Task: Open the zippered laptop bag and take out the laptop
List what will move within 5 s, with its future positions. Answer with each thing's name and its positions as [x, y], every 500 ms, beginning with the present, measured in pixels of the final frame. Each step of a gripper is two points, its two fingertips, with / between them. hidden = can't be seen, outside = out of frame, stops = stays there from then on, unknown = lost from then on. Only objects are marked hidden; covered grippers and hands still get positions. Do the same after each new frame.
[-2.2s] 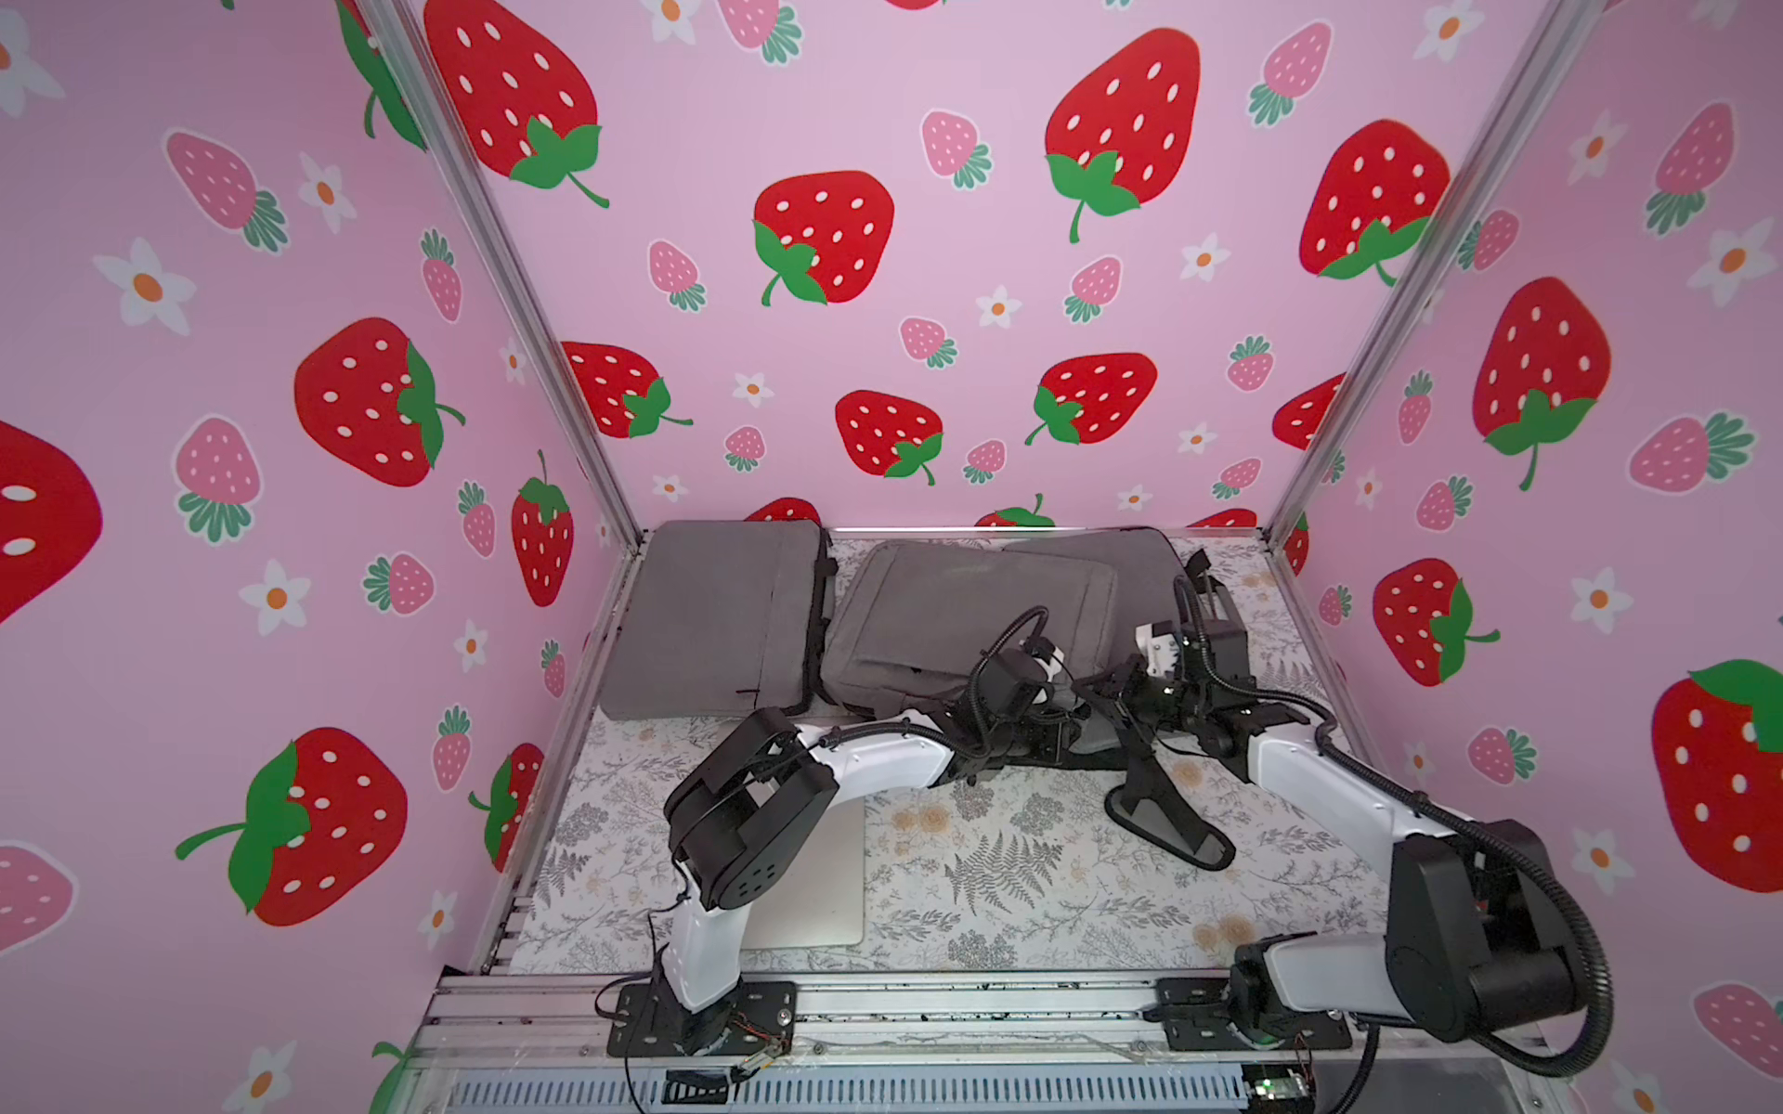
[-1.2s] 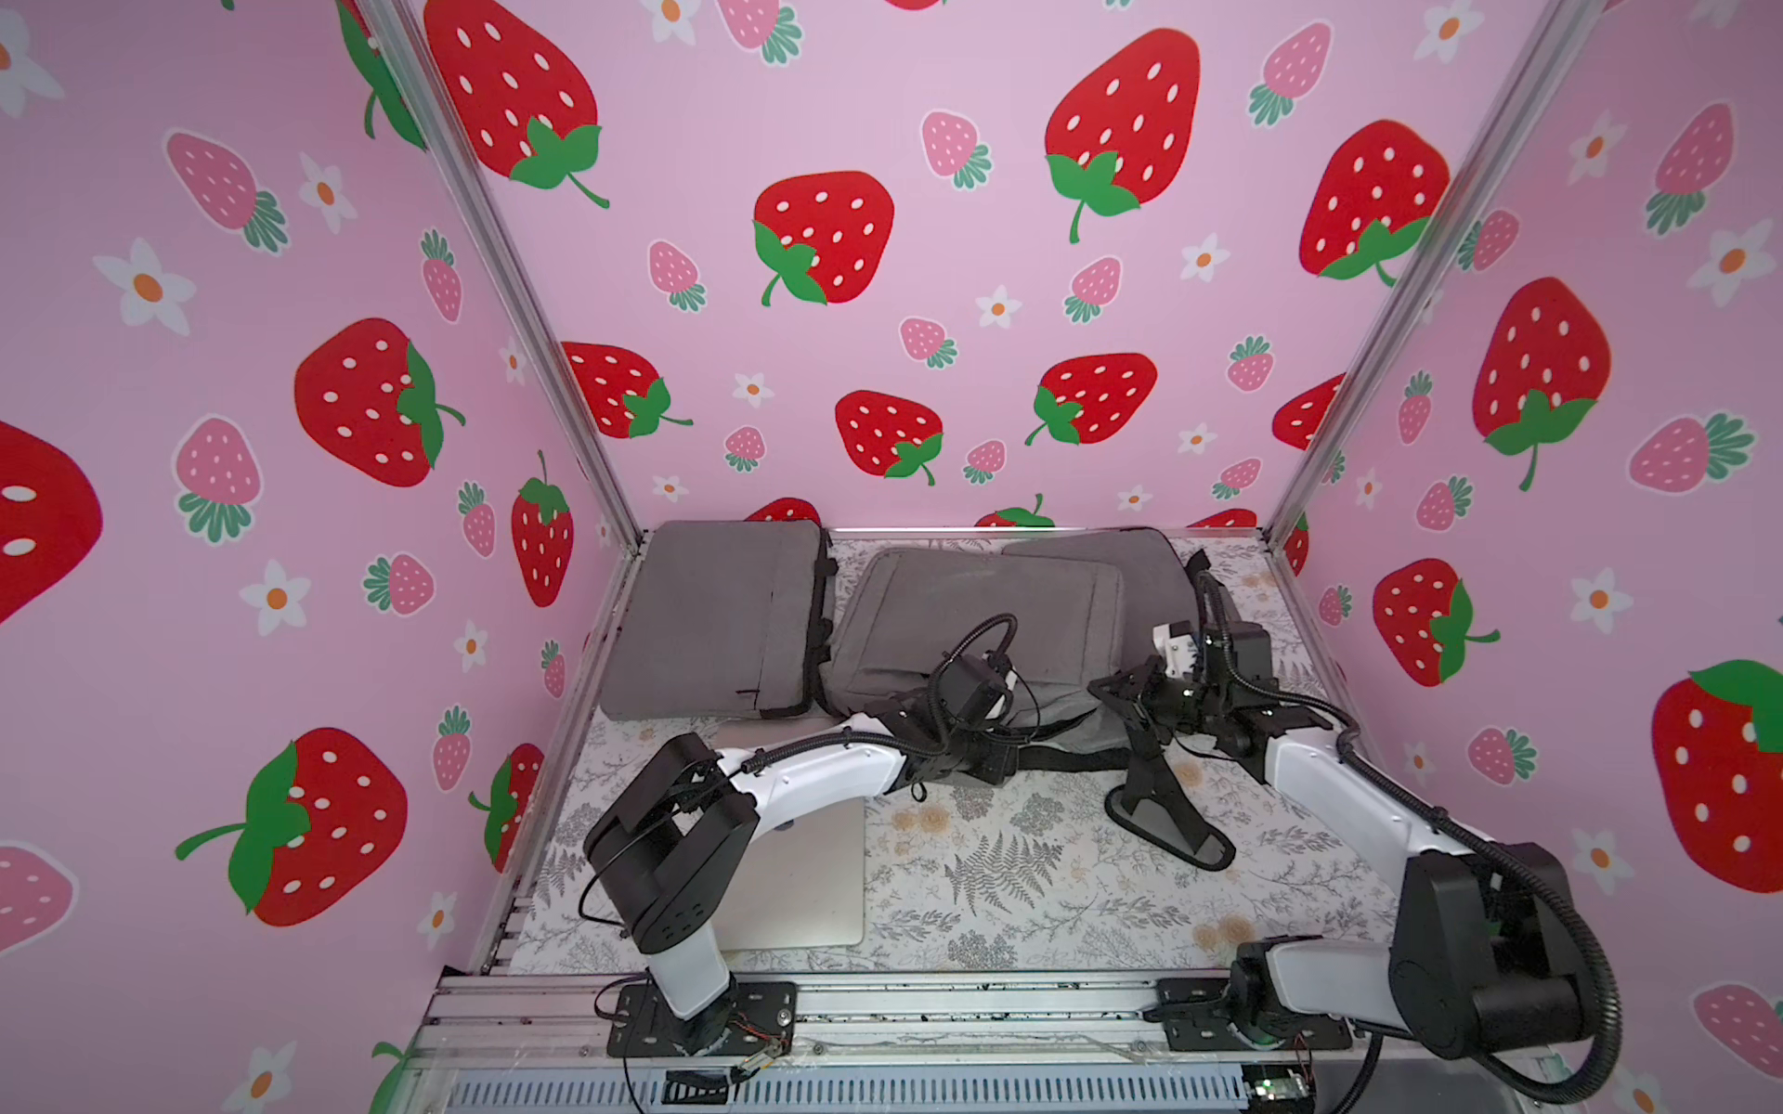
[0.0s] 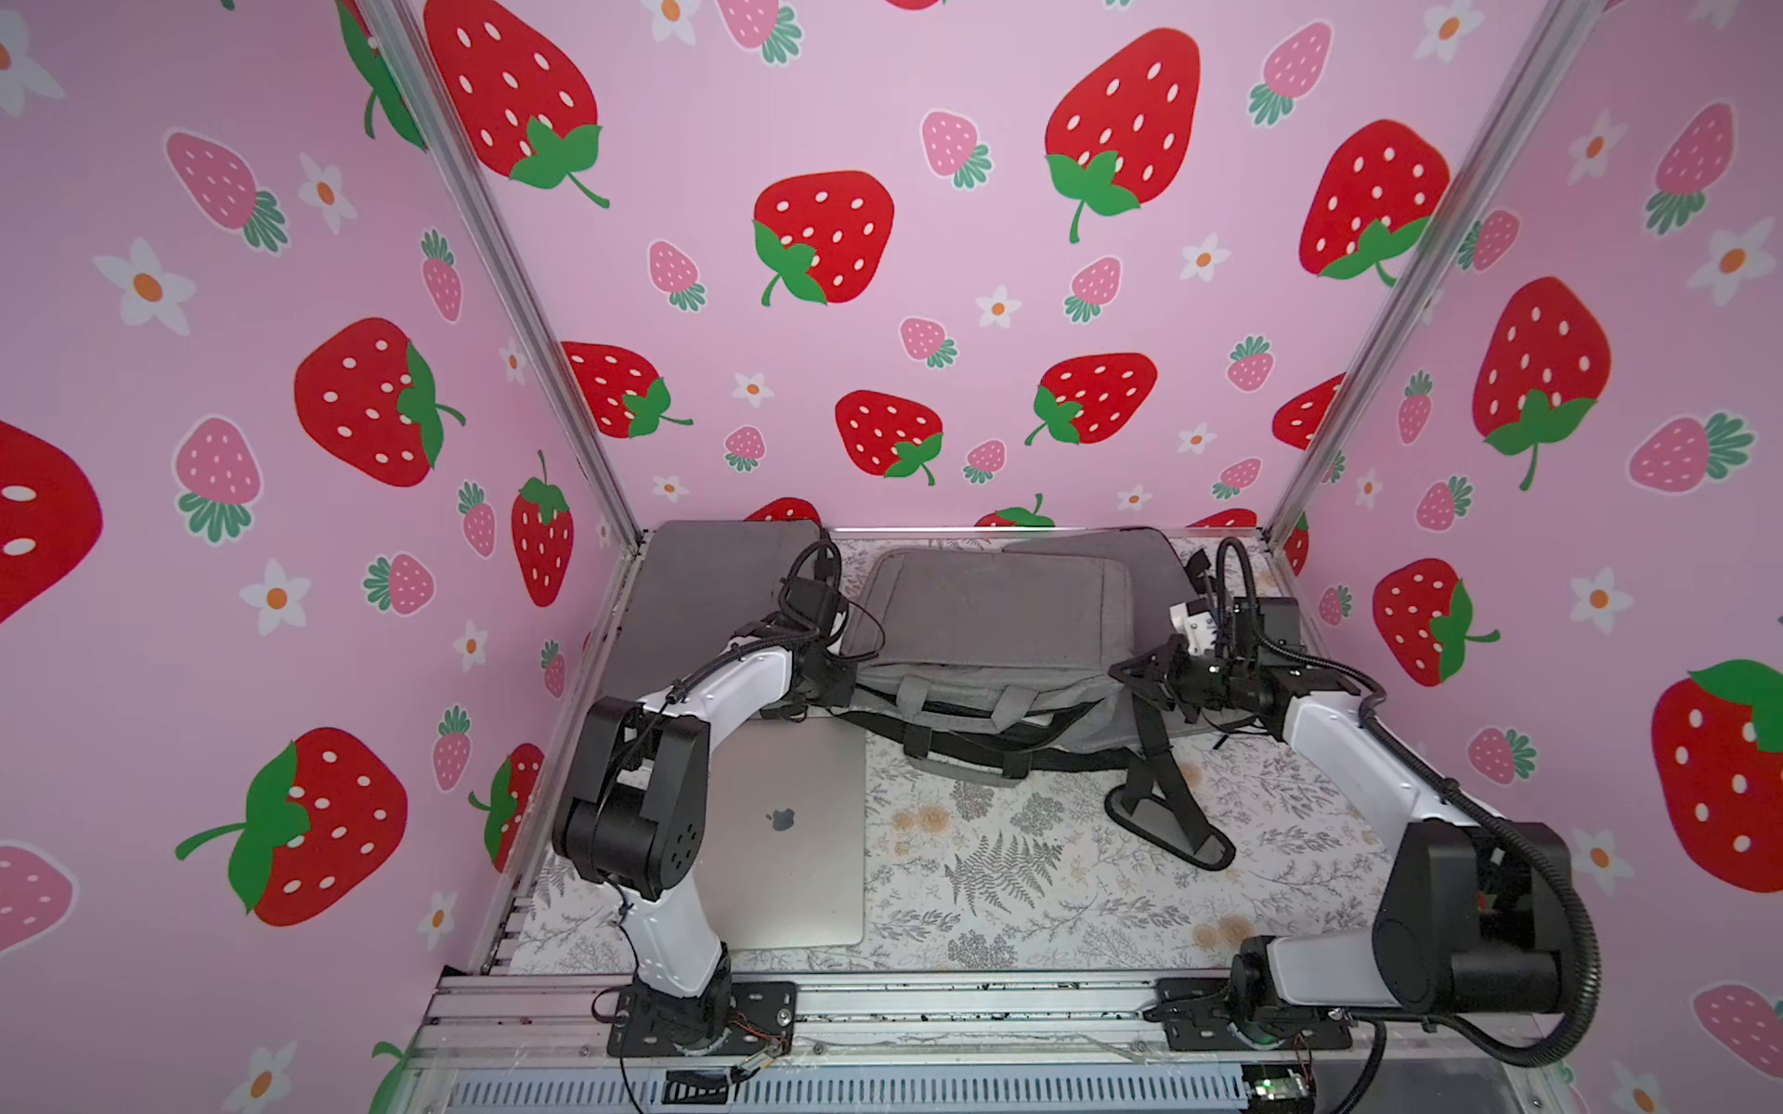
silver laptop: hidden hidden hidden hidden hidden [992, 652] [1003, 652] [1010, 651] [1011, 649] [1014, 650] [1028, 658]
robot's left gripper: [831, 689]/[831, 689] [875, 653]/[900, 668] [953, 686]/[966, 726] [949, 672]/[955, 699] [949, 646]/[950, 649] [970, 622]/[972, 624] [990, 628]/[993, 629] [996, 627]/[999, 628] stops
robot's right gripper: [1115, 671]/[1116, 672] [1116, 673]/[1116, 674] [1116, 666]/[1116, 667] [1115, 668]/[1115, 669] [1113, 658]/[1127, 676] [1109, 679]/[1135, 706] [1049, 683]/[1065, 708] [1015, 669]/[1026, 692] [1007, 658]/[1011, 670] [1007, 649]/[1008, 654] [1042, 661]/[1043, 665]

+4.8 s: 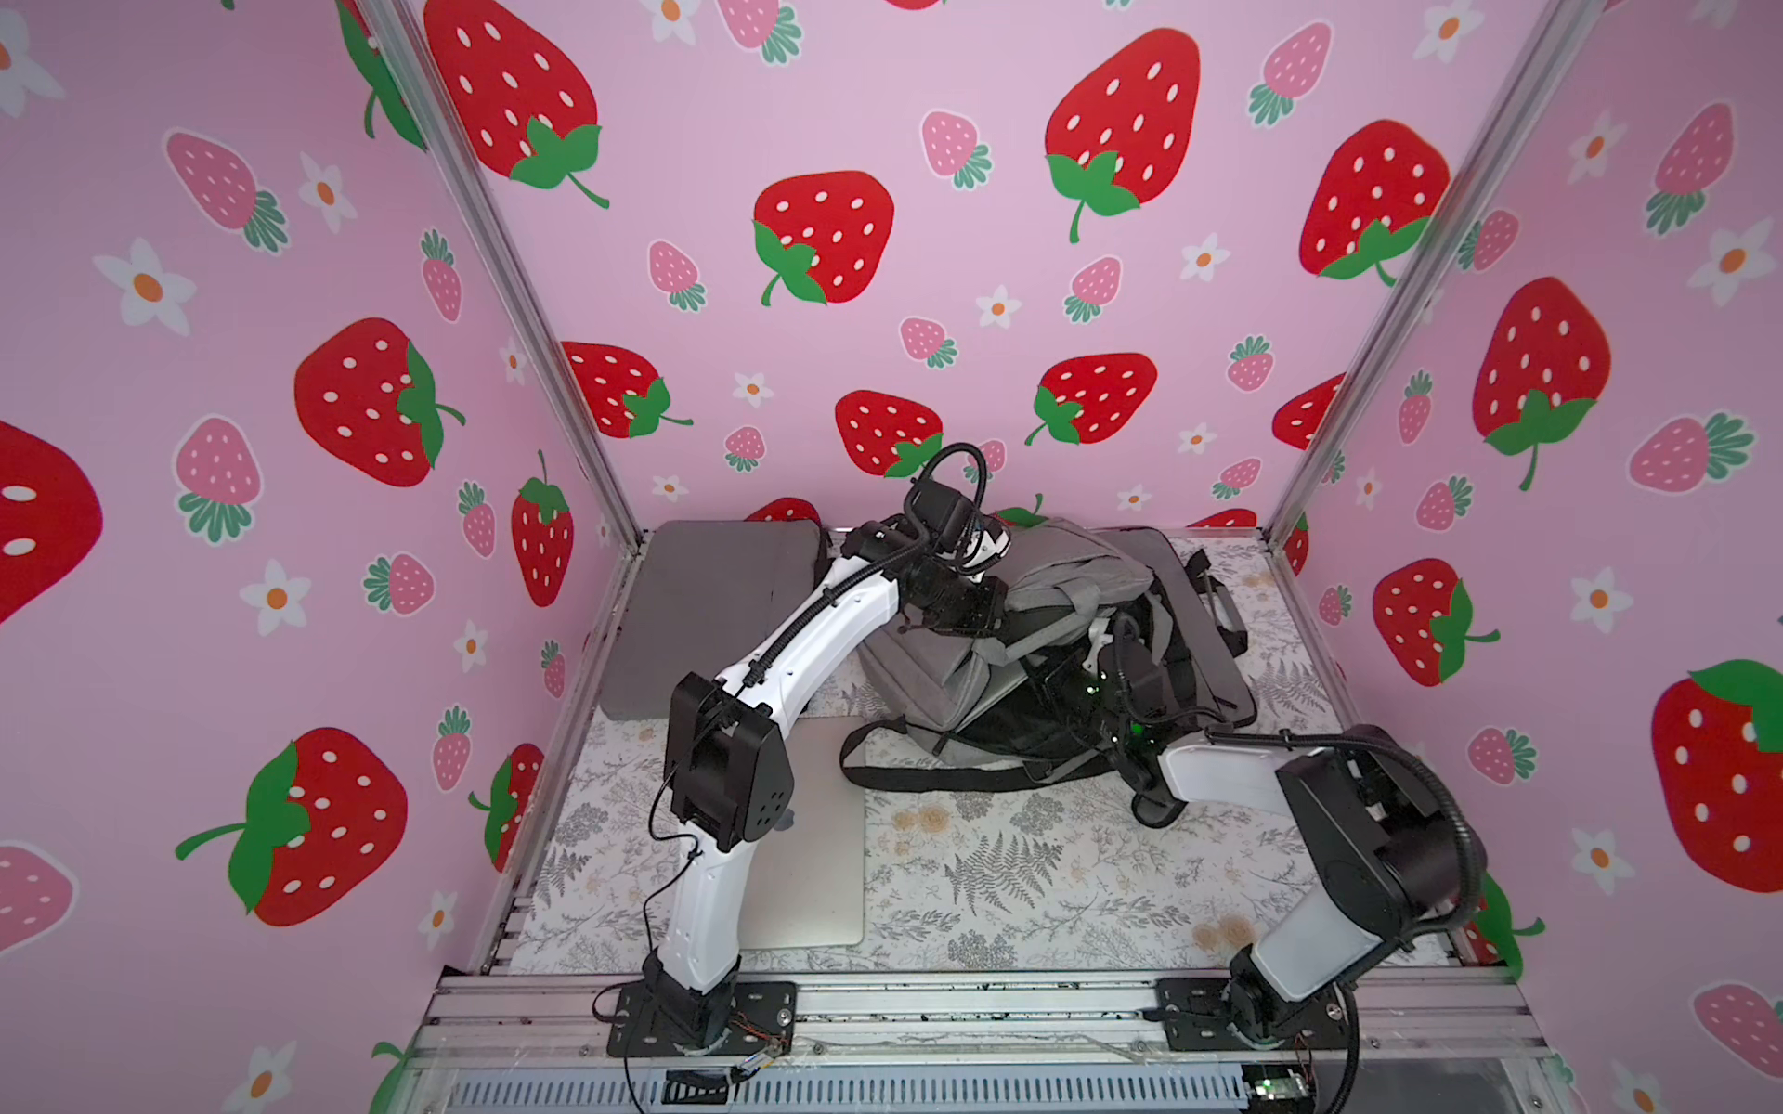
grey zippered laptop bag with strap: [1011, 635] [1014, 632] [1017, 629] [1017, 627] [1008, 629] [1020, 632] [1020, 632] [1020, 632] [1009, 620] [995, 605] [981, 591]
silver laptop: [1017, 652] [1045, 668] [1087, 691] [1137, 702] [1145, 718] [1137, 732] [1134, 734] [1132, 735] [1126, 732] [1119, 727] [1113, 722]
robot's left gripper: [1007, 628]/[1010, 628] [1012, 627]/[1020, 627] [1019, 644]/[1032, 645] [1013, 648]/[1038, 651] [912, 627]/[945, 627] [879, 712]/[916, 707] [859, 754]/[891, 752] [856, 722]/[892, 725] [866, 679]/[901, 669] [900, 677]/[902, 676] [881, 625]/[883, 623]
robot's right gripper: [1022, 649]/[1023, 654] [1083, 662]/[1085, 667] [1125, 691]/[1126, 697] [1183, 691]/[1186, 697] [1190, 710]/[1192, 715] [1182, 723]/[1185, 729] [1179, 725]/[1182, 731] [1178, 726]/[1180, 732] [1175, 728]/[1178, 734] [1174, 727]/[1176, 733] [1160, 716]/[1163, 722]

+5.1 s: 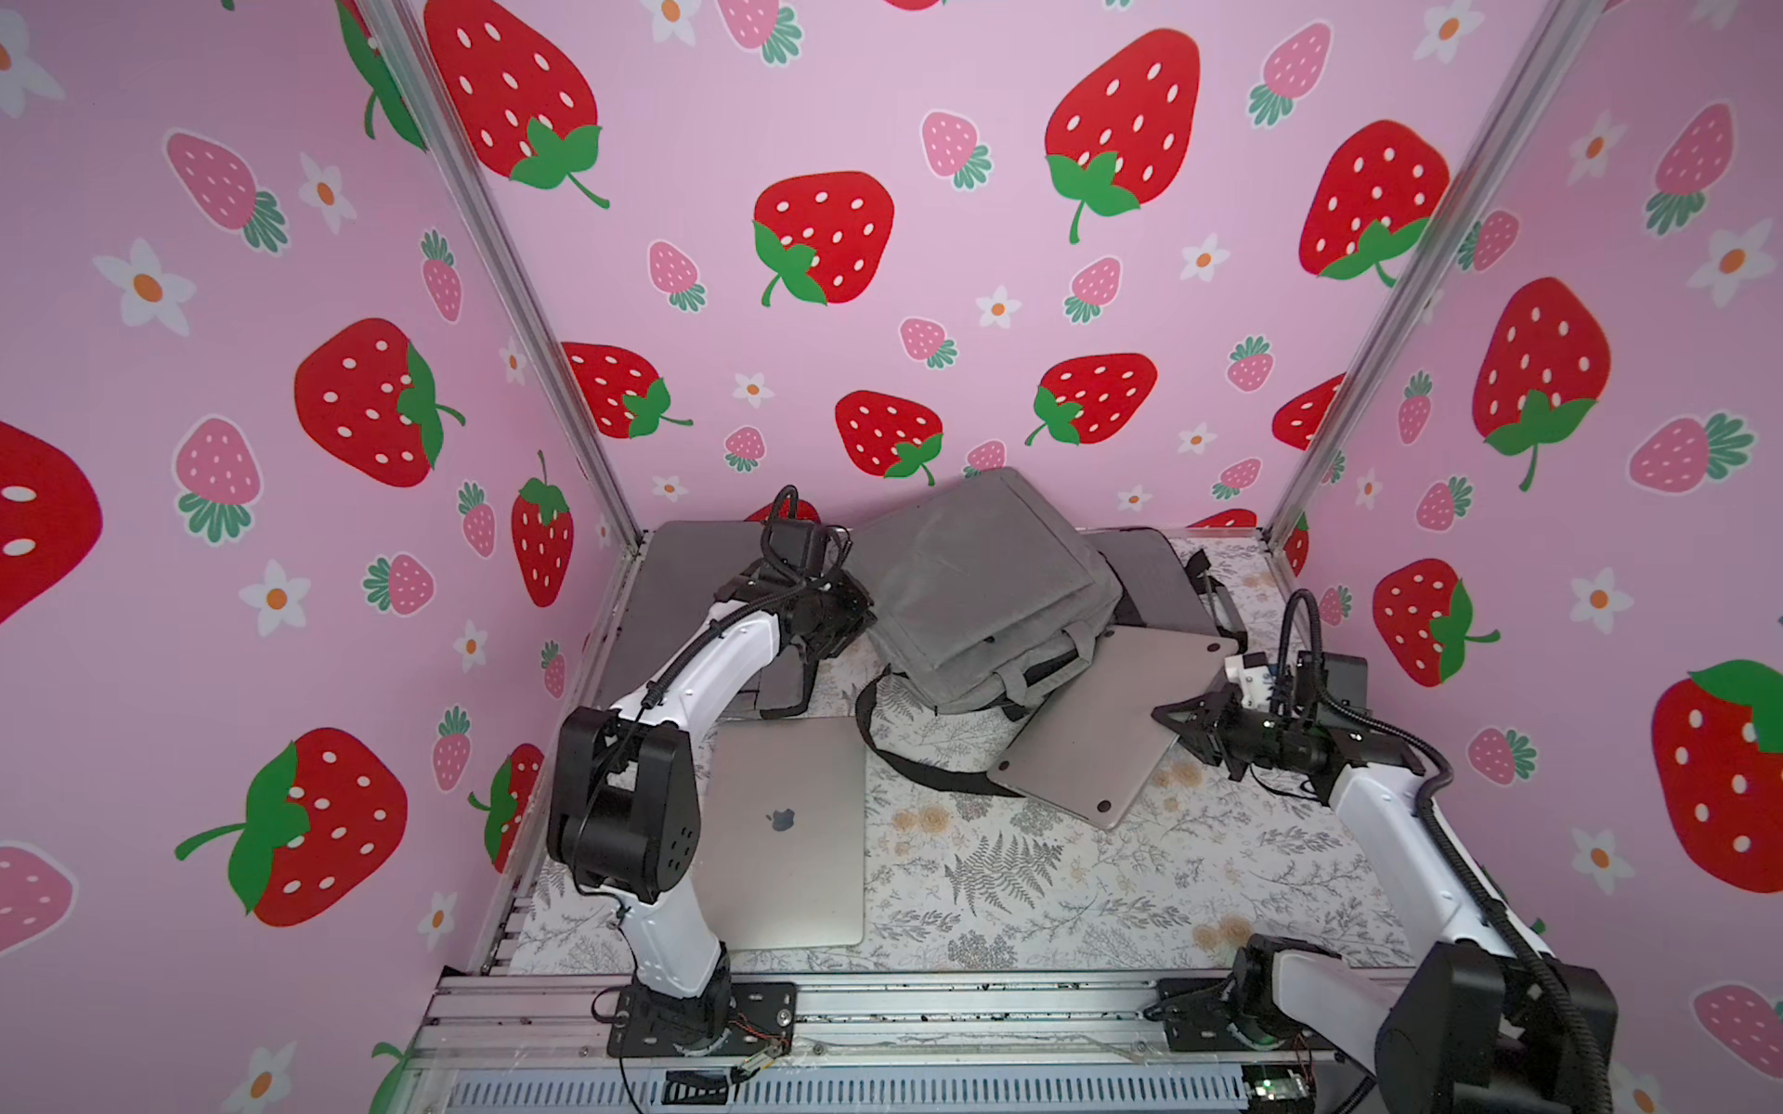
grey zippered laptop bag with strap: [978, 588] [870, 588] [783, 585] [719, 586] [718, 603] [715, 608] [713, 610] [714, 609] [718, 605] stops
silver laptop: [1112, 721] [1103, 697] [1095, 692] [1086, 694] [1074, 696] [1069, 696] [1067, 693] [1067, 695] [1046, 705] [1025, 726] [1007, 703]
robot's left gripper: [869, 620]/[872, 617] [797, 637]/[799, 634] [720, 659]/[721, 656] [682, 663]/[683, 660] [688, 718]/[690, 702] [703, 733]/[715, 690] [770, 760]/[800, 717] [783, 786]/[812, 754] [832, 705]/[834, 702] [846, 654]/[855, 639] [844, 653]/[872, 618]
robot's right gripper: [1154, 713]/[1156, 718] [1146, 686]/[1148, 691] [1130, 685]/[1132, 690] [1123, 686]/[1125, 691] [1115, 686]/[1117, 691] [1114, 686]/[1116, 691] [1111, 681]/[1113, 686] [1111, 683]/[1113, 688] [1093, 692]/[1096, 696] [1067, 710]/[1069, 713] [1055, 715]/[1057, 719]

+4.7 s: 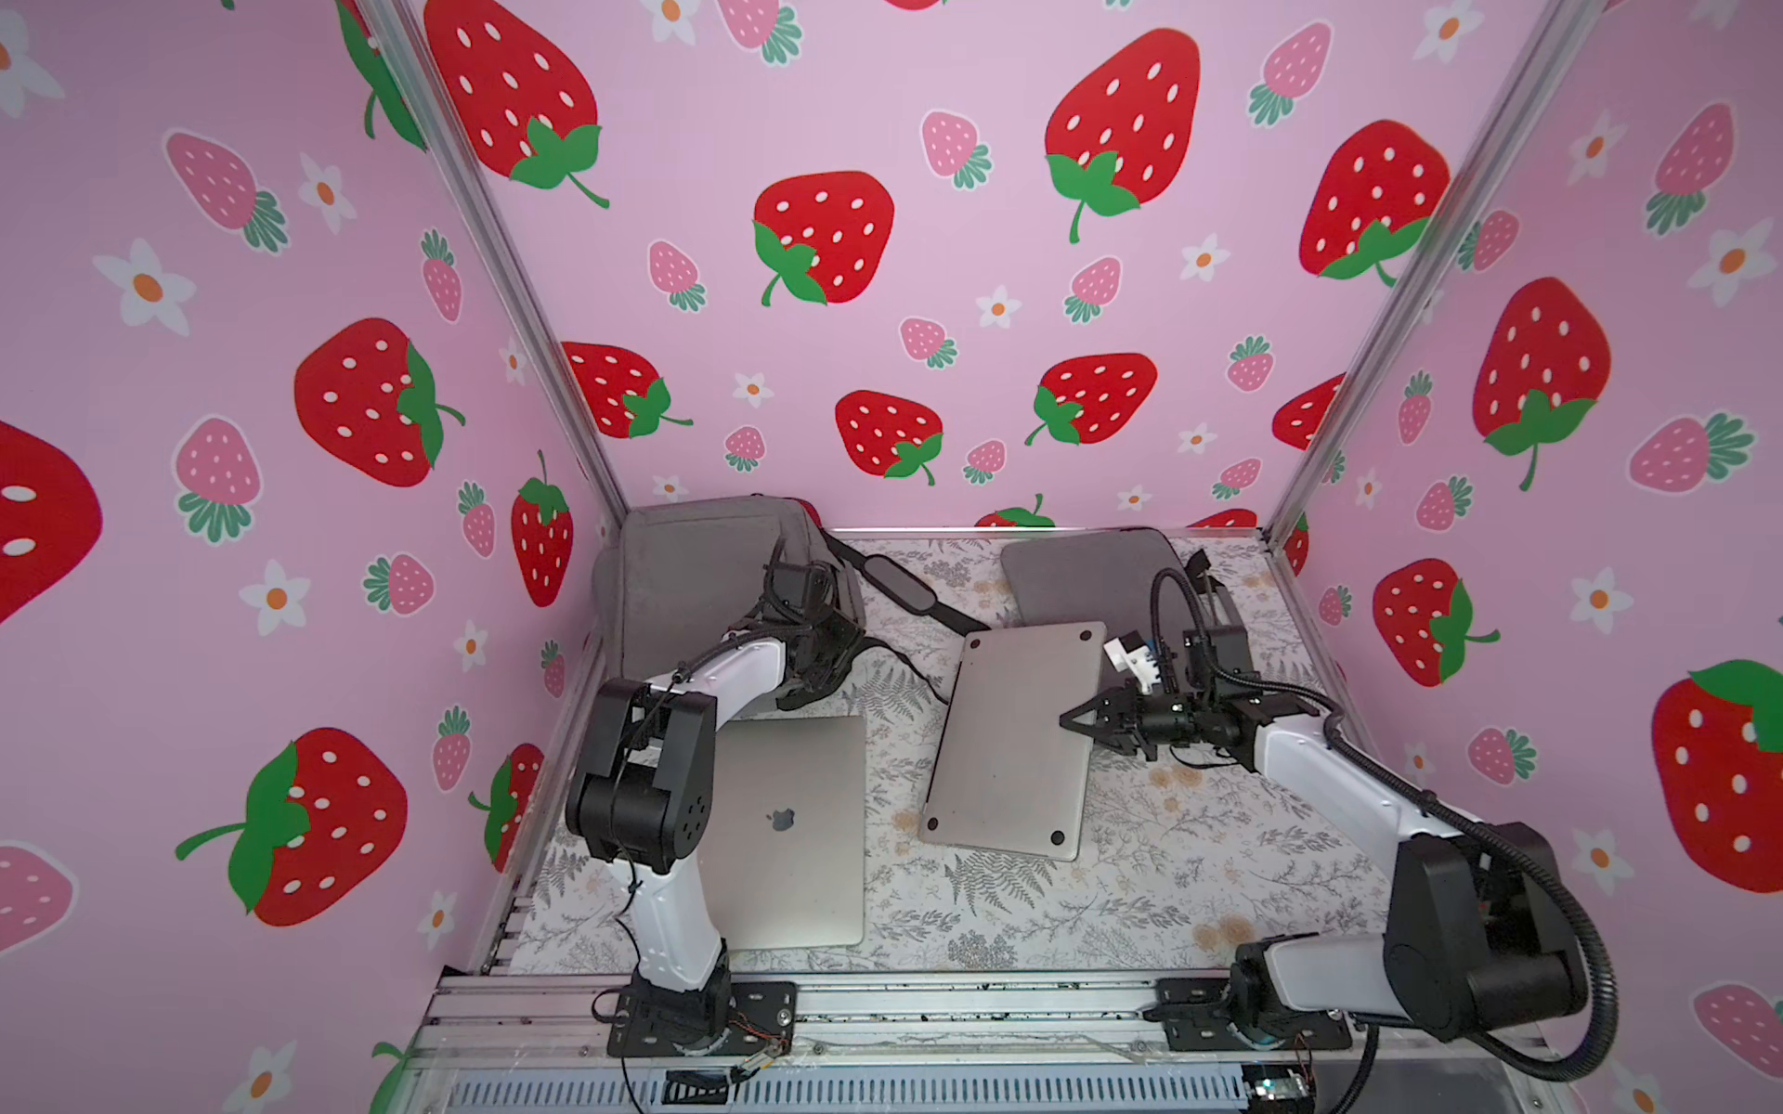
silver laptop: [1017, 735] [1000, 681] [984, 634] [978, 619] [973, 612] [959, 621] [932, 633] [916, 638] stops
robot's left gripper: [842, 659]/[859, 633] [865, 637]/[896, 605] [914, 615]/[933, 594] [932, 606]/[940, 594] [935, 600]/[938, 595] [923, 604]/[928, 600] [930, 608]/[939, 610] [925, 622]/[934, 628] [937, 624]/[944, 631] [937, 619]/[941, 627] [951, 616]/[966, 640]
robot's right gripper: [1061, 722]/[1063, 725] [1048, 686]/[1050, 690] [1037, 622]/[1037, 626] [1033, 597]/[1033, 601] [1037, 603]/[1037, 607] [1043, 623]/[1049, 645] [1059, 571]/[1086, 597] [1025, 505]/[1052, 548] [1000, 533]/[1018, 565] [995, 577]/[998, 583] [992, 587]/[995, 594]

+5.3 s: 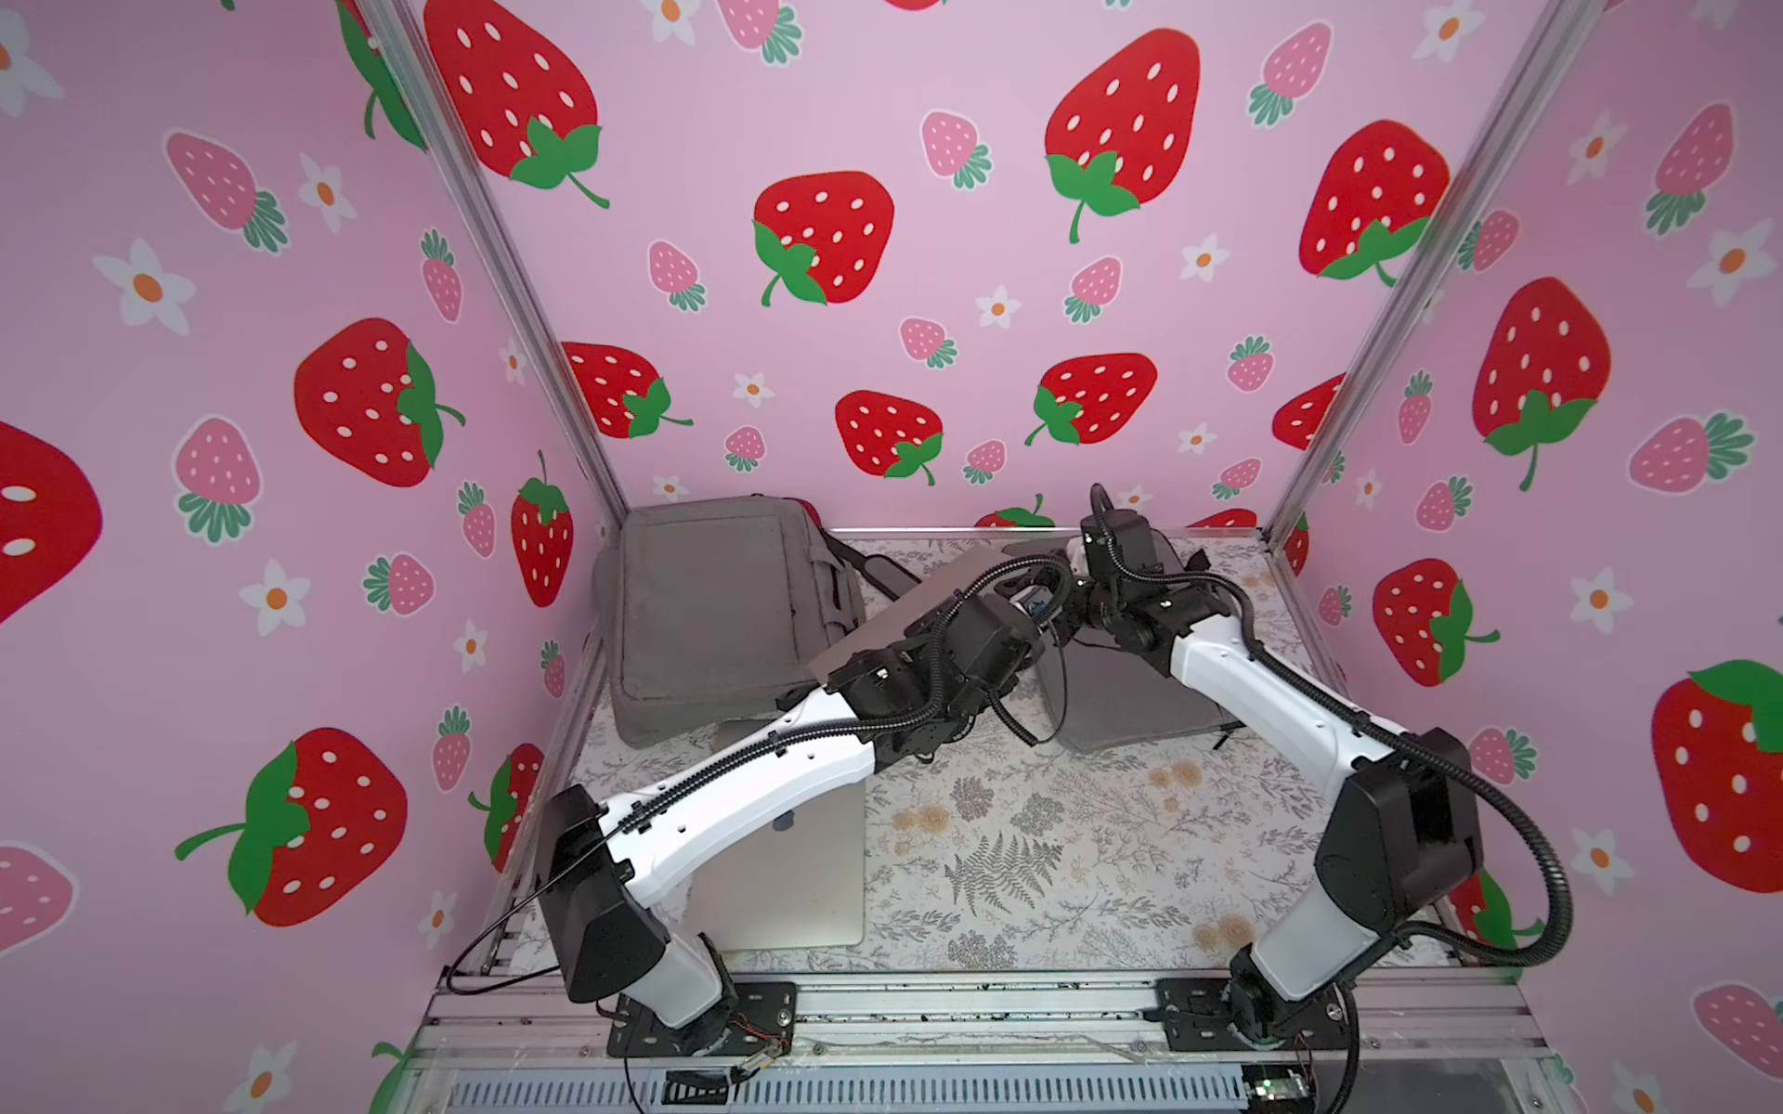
silver laptop: [919, 638] [960, 656] [969, 659] [965, 646] [968, 641] [970, 644] [972, 646] [975, 713] [971, 792] [962, 821] [961, 822]
robot's left gripper: [950, 611]/[986, 655] [861, 588]/[915, 598] [882, 607]/[915, 602] [909, 621]/[928, 613] [916, 628]/[927, 620] [930, 621]/[933, 618] [933, 636]/[935, 632] [930, 711]/[934, 707] [926, 804]/[931, 800] [928, 820]/[933, 817] [916, 834]/[920, 830]
robot's right gripper: [1000, 586]/[1002, 593] [1034, 601]/[1037, 607] [1040, 597]/[1042, 602] [1034, 574]/[1035, 579] [1032, 560]/[1032, 565] [1035, 552]/[1035, 556] [1043, 554]/[1046, 584] [1068, 597]/[1084, 632] [1073, 639]/[1096, 671] [1073, 649]/[1097, 681] [1071, 653]/[1095, 686]

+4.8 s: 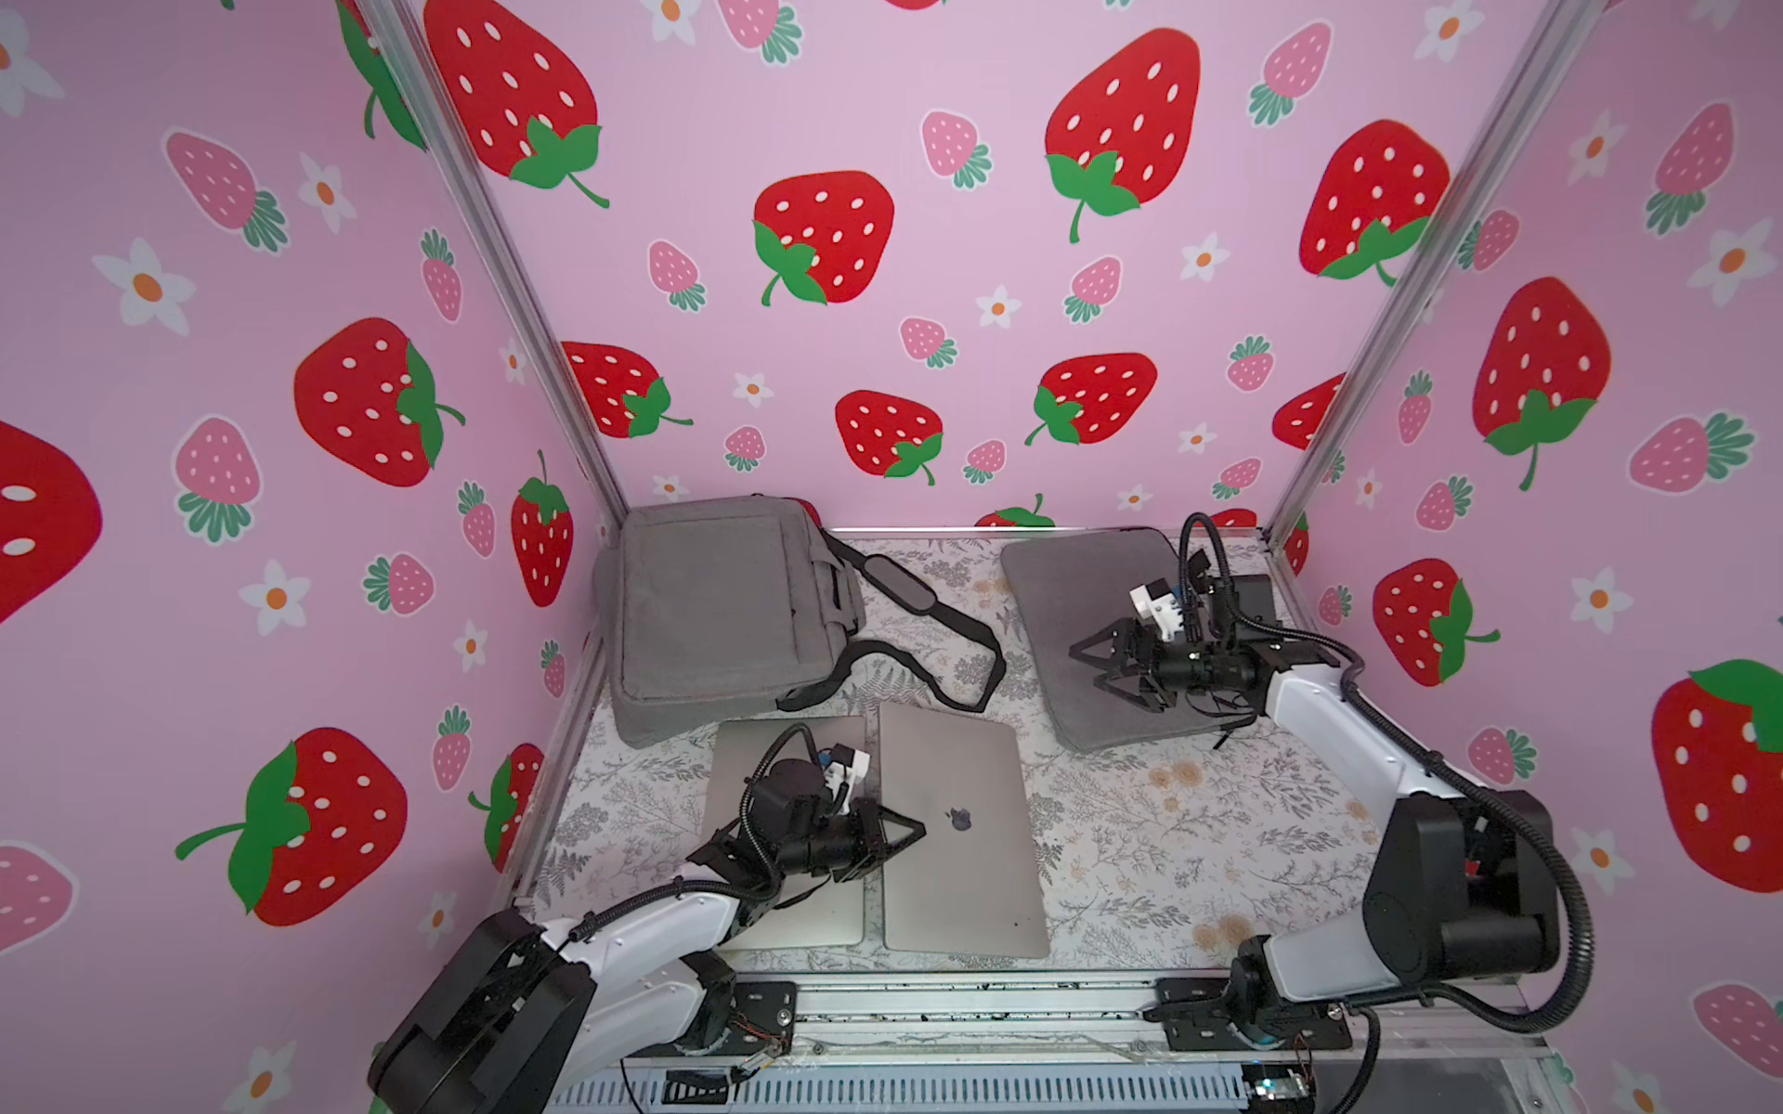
robot's left gripper: [918, 833]/[922, 829] [919, 824]/[923, 820] [900, 841]/[912, 830] [887, 848]/[904, 831] [883, 837]/[907, 818] [878, 834]/[904, 817] [879, 830]/[908, 815] [873, 808]/[904, 796] [889, 743]/[921, 734] [985, 692]/[1017, 687] [1045, 692]/[1076, 688]
robot's right gripper: [1073, 651]/[1097, 683] [1071, 654]/[1095, 686] [1068, 652]/[1091, 685] [1068, 649]/[1090, 682] [1067, 652]/[1091, 686] [1066, 653]/[1092, 687] [1067, 656]/[1093, 690] [1069, 672]/[1099, 705] [1091, 690]/[1134, 716] [1164, 686]/[1229, 702] [1208, 672]/[1274, 685]

